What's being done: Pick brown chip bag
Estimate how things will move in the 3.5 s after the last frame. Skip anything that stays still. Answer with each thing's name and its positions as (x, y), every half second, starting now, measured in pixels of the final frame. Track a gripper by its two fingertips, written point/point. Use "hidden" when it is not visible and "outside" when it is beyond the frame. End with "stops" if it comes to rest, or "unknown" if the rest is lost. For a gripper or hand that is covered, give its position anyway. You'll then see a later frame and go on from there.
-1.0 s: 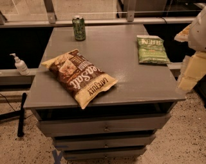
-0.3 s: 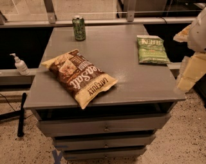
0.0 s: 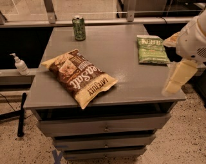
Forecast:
brown chip bag: (80, 76) (80, 76) (80, 76) (79, 76) (77, 73) (74, 69) (74, 67) (65, 54)
robot gripper: (165, 94)/(163, 44) (139, 97)/(140, 53) (113, 99)/(117, 63) (98, 97)/(104, 65) (87, 93)/(95, 65) (80, 87)/(88, 67) (79, 78)/(84, 70) (70, 64)/(74, 56)

